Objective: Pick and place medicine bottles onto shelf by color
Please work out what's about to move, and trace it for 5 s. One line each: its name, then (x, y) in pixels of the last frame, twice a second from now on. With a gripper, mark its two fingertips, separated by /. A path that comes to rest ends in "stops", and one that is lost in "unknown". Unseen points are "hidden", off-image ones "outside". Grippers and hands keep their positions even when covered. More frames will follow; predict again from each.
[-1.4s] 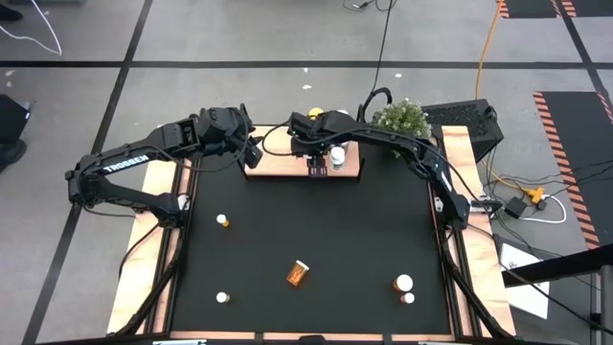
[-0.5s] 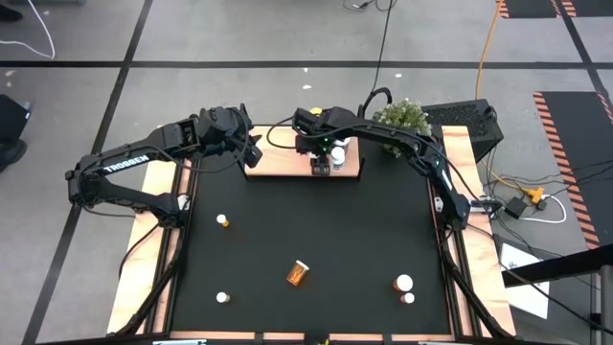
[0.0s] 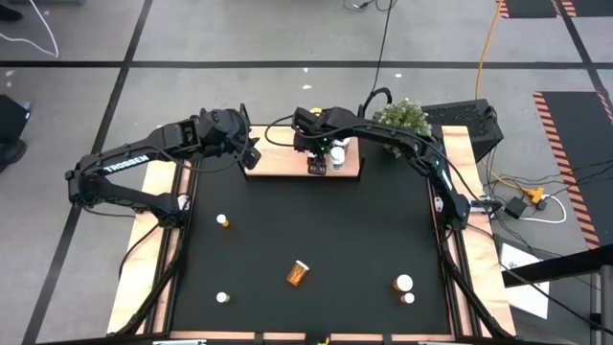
orange bottle with white cap: (402, 284) (402, 284) (402, 284) (402, 284) (402, 284) (402, 284) (402, 284) (402, 284) (400, 284) (399, 283) (388, 274)
left gripper: (261, 138)/(255, 128) (260, 138)/(254, 129) (260, 139)/(254, 129) (263, 140)/(256, 130) (273, 147)/(267, 136) (286, 166)/(282, 154) (304, 188)/(300, 177) (330, 205)/(329, 191) (329, 203)/(329, 179) (328, 203)/(329, 177) (319, 191)/(318, 165)
right gripper: (310, 160)/(311, 149) (310, 161)/(311, 148) (309, 162)/(310, 146) (311, 151)/(315, 134) (323, 163)/(327, 145) (352, 220)/(351, 201) (383, 263)/(376, 245) (401, 286)/(389, 271) (405, 290)/(390, 278) (403, 289)/(391, 277) (388, 280)/(378, 265)

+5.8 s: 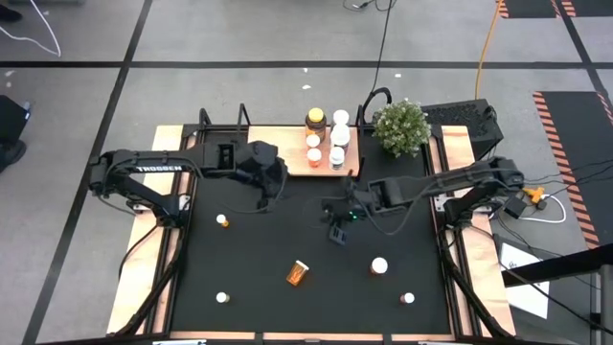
orange bottle with white cap: (378, 266) (378, 266) (378, 266) (378, 266) (378, 266) (378, 266) (378, 266) (376, 264) (371, 260) (335, 217) (318, 200)
left gripper: (285, 186)/(286, 170) (289, 211)/(295, 194) (294, 233)/(302, 216) (299, 253)/(309, 237) (305, 253)/(313, 237) (322, 255)/(327, 236) (333, 255)/(336, 235) (335, 248)/(338, 227) (339, 234)/(344, 213) (326, 216)/(333, 197) (314, 206)/(325, 186)
right gripper: (319, 220)/(322, 201) (323, 216)/(328, 195) (331, 218)/(335, 197) (339, 222)/(342, 202) (363, 241)/(361, 224) (389, 267)/(384, 247) (393, 274)/(386, 253) (384, 273)/(378, 253) (374, 269)/(369, 253) (333, 226)/(333, 210) (315, 210)/(317, 194)

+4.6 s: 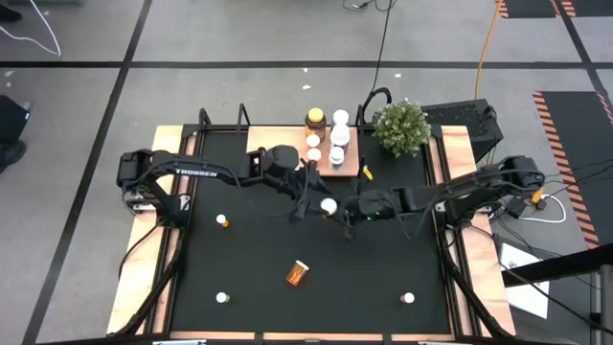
orange bottle with white cap: (328, 208) (316, 198) (316, 204) (316, 210) (303, 170) (291, 131) (293, 124) (292, 128) stops
left gripper: (323, 213)/(331, 194) (312, 204)/(323, 184) (312, 211)/(322, 193) (312, 218)/(322, 201) (302, 178)/(306, 162) (292, 138)/(291, 123) (294, 131)/(291, 117) (294, 134)/(292, 120) (295, 142)/(293, 126) (296, 150)/(294, 132) (297, 168)/(296, 153)
right gripper: (325, 218)/(326, 201) (313, 208)/(315, 192) (313, 214)/(316, 197) (313, 219)/(316, 203) (317, 212)/(321, 196) (320, 206)/(326, 189) (320, 203)/(326, 189) (323, 202)/(329, 188) (328, 202)/(335, 189) (334, 203)/(341, 191) (334, 213)/(342, 201)

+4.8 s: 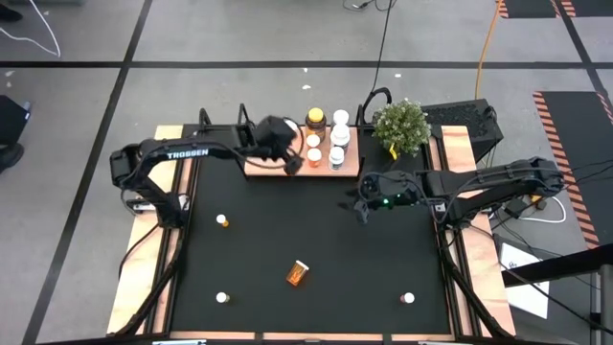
orange bottle with white cap: (298, 273) (298, 273) (298, 273) hidden (296, 274) (289, 270) (300, 258) (308, 252) (315, 250) (311, 220) (323, 205)
left gripper: (297, 155)/(294, 136) (296, 188)/(299, 177) (283, 213)/(289, 207) (261, 228)/(265, 206) (267, 225)/(270, 205) (268, 225)/(271, 204) (269, 223)/(271, 202) (271, 216)/(272, 196) (274, 205)/(272, 183) (283, 188)/(278, 170) (313, 193)/(311, 168)
right gripper: (337, 204)/(345, 192) (330, 226)/(337, 214) (313, 251)/(314, 240) (296, 285)/(284, 275) (299, 281)/(283, 272) (294, 273)/(276, 261) (306, 262)/(291, 251) (313, 257)/(300, 247) (319, 255)/(306, 246) (311, 232)/(318, 217) (322, 217)/(328, 201)

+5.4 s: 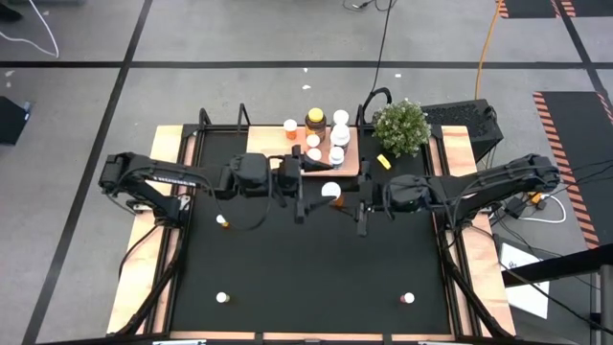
orange bottle with white cap: (332, 194) (333, 193) (333, 191) (332, 184) (310, 161) (292, 135) (294, 136) (294, 138) stops
left gripper: (336, 197)/(335, 167) (336, 198)/(336, 174) (336, 198)/(336, 179) (335, 190)/(334, 173) (314, 168)/(311, 152) (296, 142)/(292, 128) (297, 144)/(294, 129) (297, 146)/(294, 131) (295, 147)/(292, 133) (294, 150)/(290, 132) (290, 156)/(286, 135)
right gripper: (330, 206)/(335, 190) (330, 204)/(335, 189) (330, 203)/(335, 187) (329, 197)/(336, 180) (333, 199)/(338, 181) (335, 203)/(340, 185) (349, 195)/(357, 177) (353, 193)/(362, 175) (355, 193)/(364, 177) (356, 197)/(364, 183) (355, 204)/(363, 191)

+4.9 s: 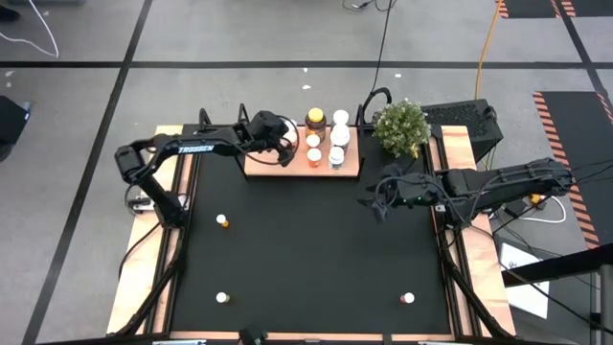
small red bottle with white cap: (407, 298) (407, 298) (407, 298) (407, 298) (407, 298) (407, 298) (408, 301) (409, 305) (402, 298) (381, 273) (360, 248)
left gripper: (292, 151)/(288, 130) (280, 175)/(277, 153) (268, 199)/(265, 176) (276, 220)/(275, 199) (322, 249)/(322, 228) (344, 260)/(350, 235) (342, 256)/(352, 230) (339, 253)/(348, 227) (339, 250)/(346, 225) (345, 246)/(349, 223) (351, 241)/(351, 221)
right gripper: (357, 200)/(365, 188) (346, 219)/(354, 204) (335, 237)/(342, 220) (348, 254)/(350, 233) (391, 271)/(384, 247) (412, 291)/(403, 268) (414, 304)/(406, 284) (413, 310)/(405, 295) (404, 304)/(396, 291) (382, 280)/(376, 267) (359, 257)/(356, 242)

